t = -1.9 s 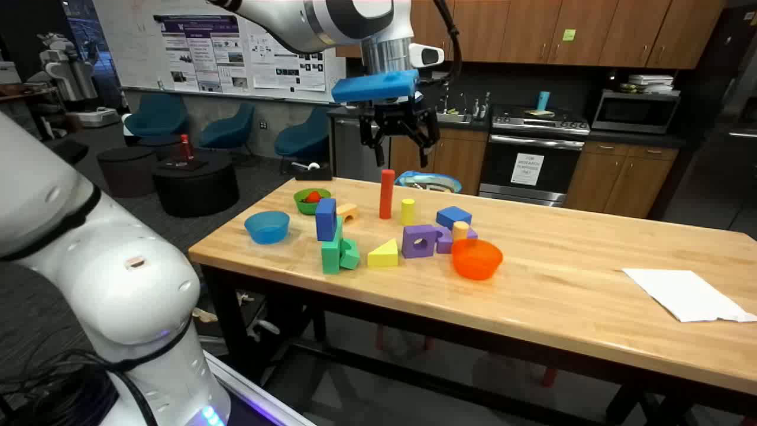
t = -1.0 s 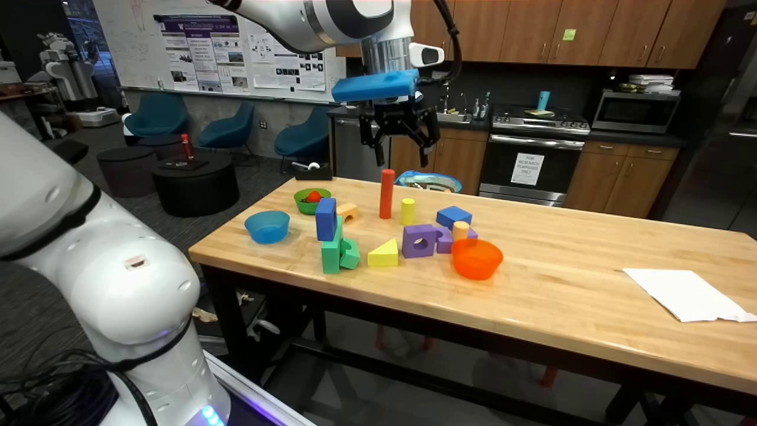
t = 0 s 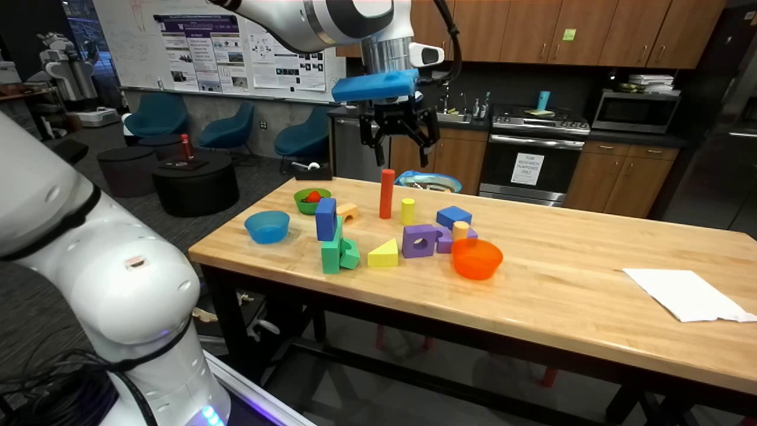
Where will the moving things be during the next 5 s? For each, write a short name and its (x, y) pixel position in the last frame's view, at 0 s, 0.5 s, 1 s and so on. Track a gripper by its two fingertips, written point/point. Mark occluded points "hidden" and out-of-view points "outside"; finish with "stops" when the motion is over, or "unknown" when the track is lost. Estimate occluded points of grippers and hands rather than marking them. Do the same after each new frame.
gripper: (423, 168)/(383, 167) (420, 168)/(379, 170) (399, 183)/(358, 180) (383, 203)/(342, 198) (365, 209)/(325, 206) (349, 210)/(309, 209) (339, 204)/(299, 206) (343, 203)/(304, 206) (343, 208)/(305, 210) (341, 214)/(309, 215) (335, 215)/(319, 216)

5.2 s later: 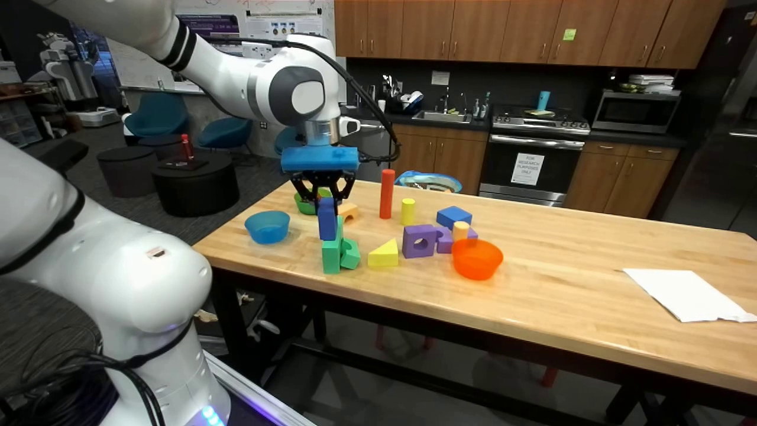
blue rectangular block: (328, 219) (329, 195) (344, 182) (360, 171) (375, 174) (374, 174) (374, 179) (359, 232) (360, 240) stops
gripper: (336, 214)/(320, 214) (338, 193)/(322, 191) (348, 176)/(334, 169) (370, 175)/(359, 165) (385, 178)/(375, 168) (382, 178)/(373, 167) (383, 181)/(375, 169) (388, 189)/(377, 167) (391, 189)/(376, 161) (393, 193)/(376, 173) (398, 196)/(387, 185)

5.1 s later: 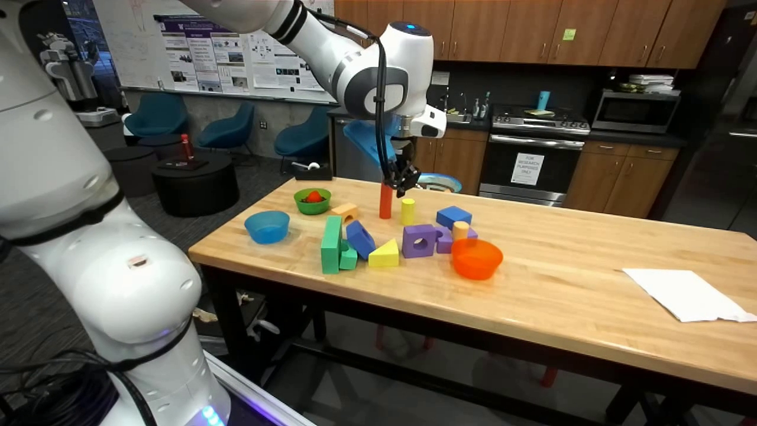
gripper: (400, 197)/(388, 185) (414, 209)/(393, 192) (412, 225)/(393, 209) (404, 234)/(387, 220) (394, 235)/(388, 229) (385, 241)/(384, 241) (380, 246)/(380, 245) (379, 247)/(379, 247) (379, 251)/(379, 251) (384, 251)/(384, 251) (392, 250)/(392, 250)

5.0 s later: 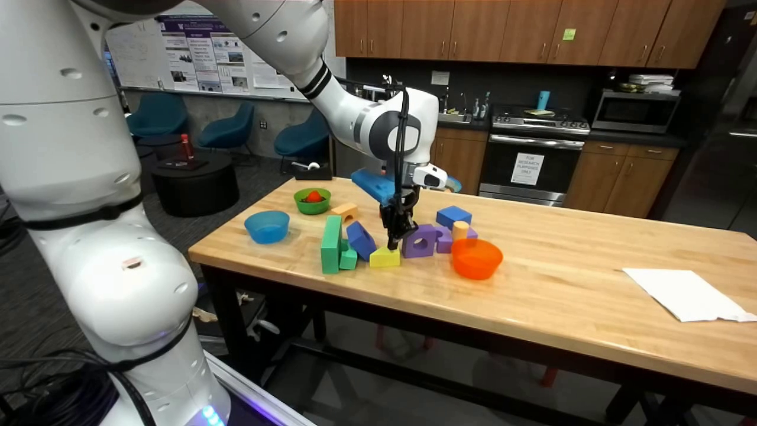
yellow triangular block: (386, 254) (387, 255) (389, 255) (391, 256) (398, 256) (405, 257) (401, 261) (397, 265) stops
gripper: (392, 250)/(392, 250) (386, 247)/(386, 247) (389, 246)/(389, 246) (394, 247)/(394, 247) (403, 252)/(403, 252) (419, 260)/(419, 260) (421, 257)/(421, 256) (421, 245)/(419, 243) (411, 236)/(396, 228) (392, 227)/(364, 217) (390, 224)/(356, 216)

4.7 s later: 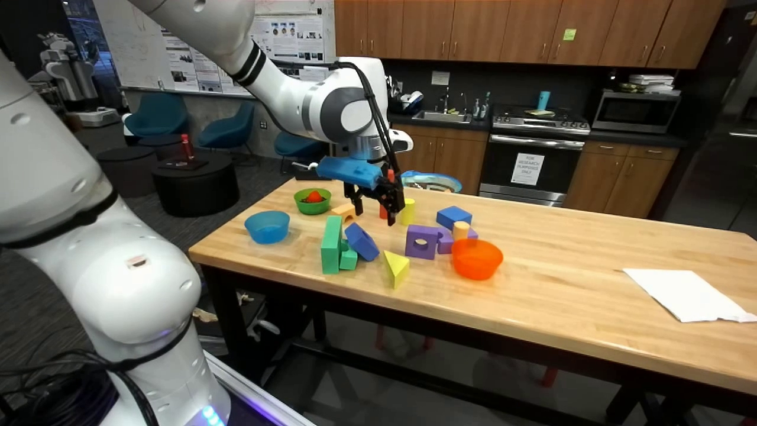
gripper: (390, 225)/(361, 215) (393, 227)/(357, 220) (387, 241)/(351, 235) (372, 249)/(333, 242) (353, 249)/(314, 246) (339, 248)/(301, 248) (341, 237)/(304, 239) (342, 237)/(306, 239) (341, 244)/(305, 245) (334, 252)/(311, 252) (330, 253)/(314, 253)

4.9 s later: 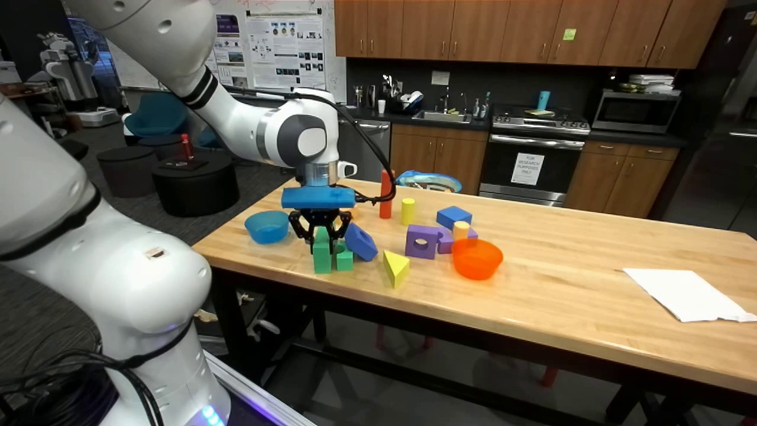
large green rectangular block: (323, 246) (315, 243) (307, 240) (299, 238) stops
gripper: (331, 253)/(315, 253) (324, 250)/(308, 250) (315, 246)/(299, 247) (306, 243)/(290, 245) (304, 243)/(283, 245) (307, 239)/(272, 244) (310, 229)/(275, 234) (331, 215)/(296, 217) (355, 224)/(320, 219) (359, 233)/(325, 225) (360, 242)/(326, 233)

